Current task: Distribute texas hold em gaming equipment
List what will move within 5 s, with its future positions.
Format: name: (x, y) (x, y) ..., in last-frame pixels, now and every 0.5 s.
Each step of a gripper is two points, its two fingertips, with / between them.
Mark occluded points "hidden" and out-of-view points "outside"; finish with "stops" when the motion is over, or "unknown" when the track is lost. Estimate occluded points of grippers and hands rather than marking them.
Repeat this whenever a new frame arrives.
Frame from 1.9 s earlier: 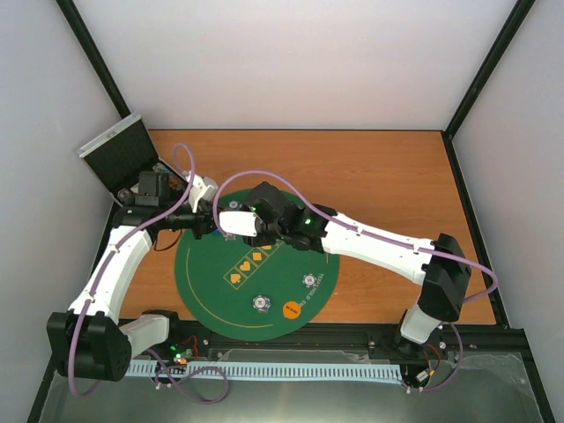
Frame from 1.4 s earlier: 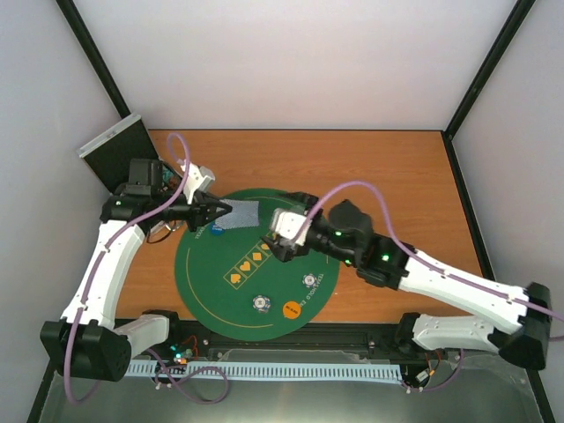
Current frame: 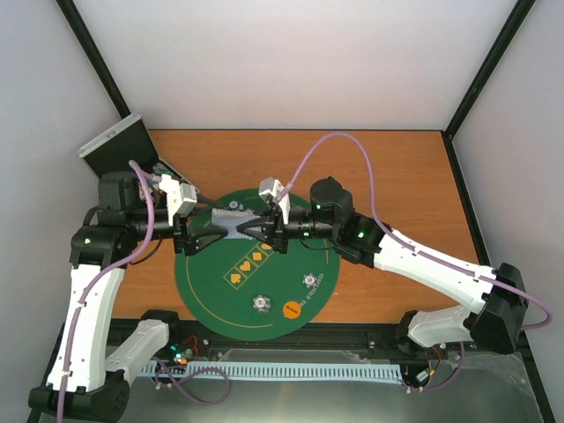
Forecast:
deck of playing cards: (234, 224) (232, 215) (207, 236) (205, 239) (203, 238) (202, 237) (204, 236) stops
blue-backed playing card: (234, 224) (232, 215) (207, 236) (205, 238) (203, 237) (203, 236) (205, 236) (207, 237) (208, 237) (209, 236) (213, 235)
robot's left gripper: (220, 206)/(227, 233) (187, 181)/(202, 224) (196, 219)/(207, 259) (195, 223)/(206, 256) (194, 220)/(204, 252) (195, 222)/(203, 248) (198, 224)/(206, 248) (200, 230)/(208, 252) stops
robot's right gripper: (238, 227)/(239, 223) (235, 217)/(238, 215) (210, 239)/(212, 237) (204, 246)/(206, 243) (199, 242)/(201, 240) (201, 240)/(203, 238) (200, 240)/(206, 234) (206, 237)/(217, 226) (212, 237)/(224, 225) (211, 240)/(223, 226) (221, 234)/(226, 226)

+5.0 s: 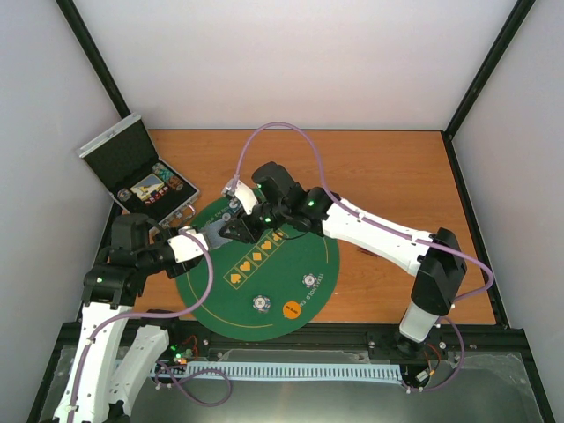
deck of playing cards: (208, 237) (208, 237) (205, 235) (201, 235) (194, 232) stops
blue-backed playing card: (213, 234) (218, 231) (227, 214) (257, 199) (270, 221) (275, 237) (274, 246) (278, 250) (293, 248) (307, 246) (310, 245)
blue-backed playing card: hidden hidden (205, 235) (201, 234) (194, 231) stops
robot's left gripper: (199, 233)/(207, 251) (199, 235)/(206, 252) (198, 235)/(206, 250) (194, 240)/(205, 252) (184, 236)/(197, 247) stops
robot's right gripper: (221, 233)/(226, 227) (227, 227)/(227, 227) (239, 211)/(239, 211) (271, 193)/(271, 193) (279, 217)/(280, 217) (287, 239)/(288, 239) (286, 244)/(287, 244) (284, 250)/(284, 250) (293, 264)/(293, 264) (318, 247)/(318, 247) (316, 244)/(317, 244)

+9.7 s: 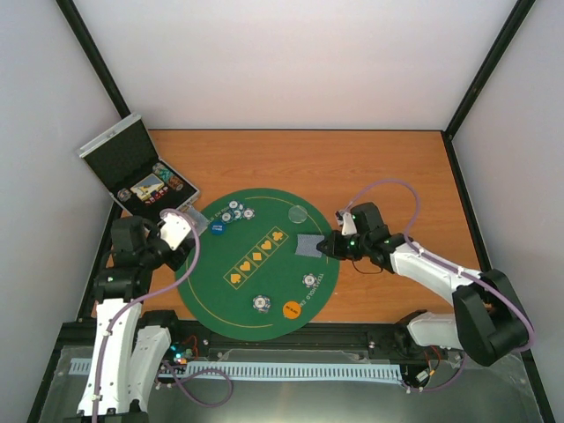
deck of playing cards: (193, 222) (193, 222) (192, 221) (192, 221) (192, 221) (192, 221) (192, 221) (195, 225) (197, 231) (200, 238) (201, 238)
blue-backed playing card: (310, 246) (312, 250) (314, 254) (316, 257) (318, 255) (321, 243) (316, 248) (317, 253) stops
blue-backed playing card: (193, 222) (193, 222) (192, 221) (192, 221) (192, 221) (192, 221) (192, 221) (195, 225) (197, 230) (201, 237) (202, 236)
robot's left gripper: (185, 227)/(197, 238) (185, 227)/(198, 237) (184, 227)/(198, 238) (185, 227)/(198, 238) (185, 227)/(198, 238) (185, 227)/(198, 238) (185, 228)/(198, 238) (185, 228)/(198, 238) (190, 231)/(202, 245) (194, 239)/(204, 254) (194, 240)/(203, 254)
robot's right gripper: (318, 247)/(318, 247) (316, 251)/(317, 251) (321, 260)/(321, 260) (325, 260)/(325, 260) (326, 257)/(326, 257) (328, 245)/(328, 245) (323, 249)/(323, 249) (326, 245)/(342, 250) (246, 219)/(263, 203) (200, 237)/(212, 216) (206, 233)/(215, 220)

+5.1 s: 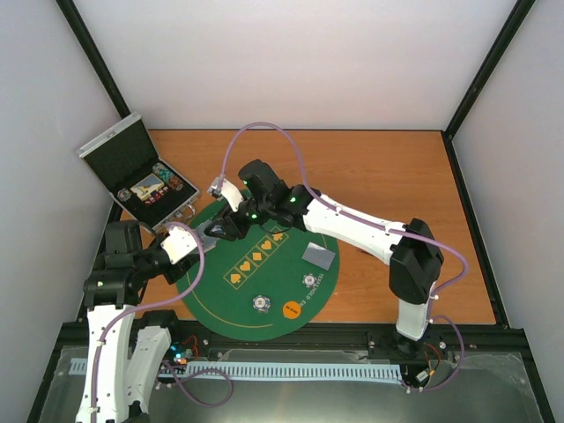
blue-backed playing card: (202, 236) (205, 234) (210, 230) (236, 188) (254, 178) (262, 192) (261, 196) (263, 199) hidden hidden hidden
robot's right gripper: (207, 233)/(214, 222) (210, 230)/(215, 223) (217, 224)/(217, 224) (243, 189)/(243, 189) (260, 179)/(260, 179) (268, 194)/(268, 194) (264, 196)/(270, 198) (260, 178)/(277, 181) (204, 234)/(208, 215) (199, 239)/(204, 223) (202, 234)/(206, 225)

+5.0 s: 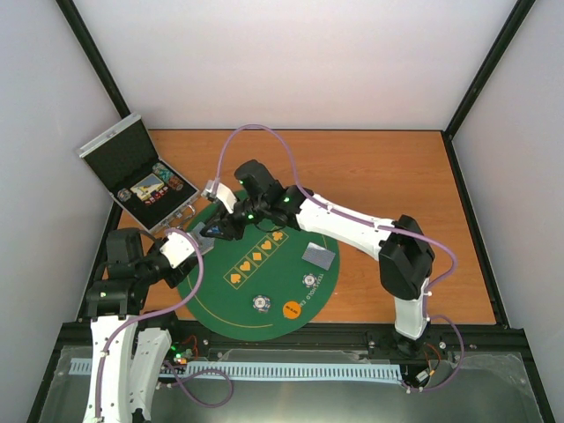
blue-backed playing card: (199, 238) (200, 232) (202, 227) (204, 216) (267, 225) (329, 237) (327, 242) (325, 247) (323, 252) (320, 255) (320, 256)
robot's right gripper: (202, 234)/(206, 225) (204, 230)/(206, 225) (208, 225)/(208, 225) (215, 209)/(215, 209) (305, 191)/(305, 191) (336, 238)/(337, 238) (337, 250)/(338, 251) (335, 245)/(335, 246) (330, 253)/(331, 253) (334, 241)/(351, 255) (257, 203)/(270, 193)

